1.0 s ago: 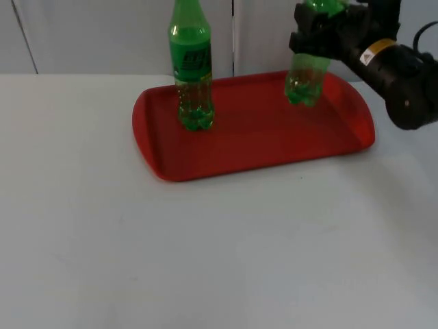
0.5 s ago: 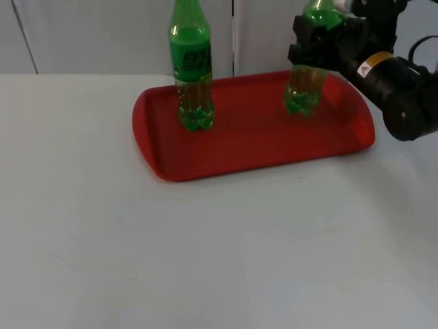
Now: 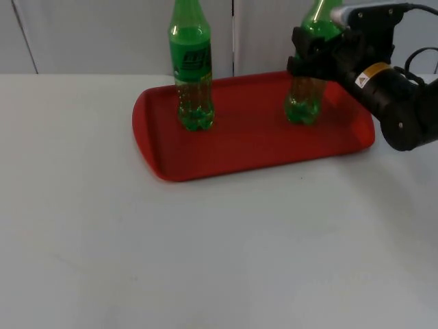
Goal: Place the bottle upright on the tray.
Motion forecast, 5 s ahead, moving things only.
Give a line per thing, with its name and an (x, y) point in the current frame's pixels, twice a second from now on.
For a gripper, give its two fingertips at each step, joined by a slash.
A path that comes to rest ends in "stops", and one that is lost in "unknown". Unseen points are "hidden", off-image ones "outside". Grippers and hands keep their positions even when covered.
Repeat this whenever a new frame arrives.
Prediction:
robot's right gripper: (298, 34)/(323, 31) (300, 37)/(325, 34) (298, 37)/(326, 33) (290, 48)/(330, 43) (283, 60)/(327, 52) (308, 77)/(355, 71) (326, 114)/(375, 101) (370, 131)/(426, 120) (402, 164)/outside (408, 128)/outside outside

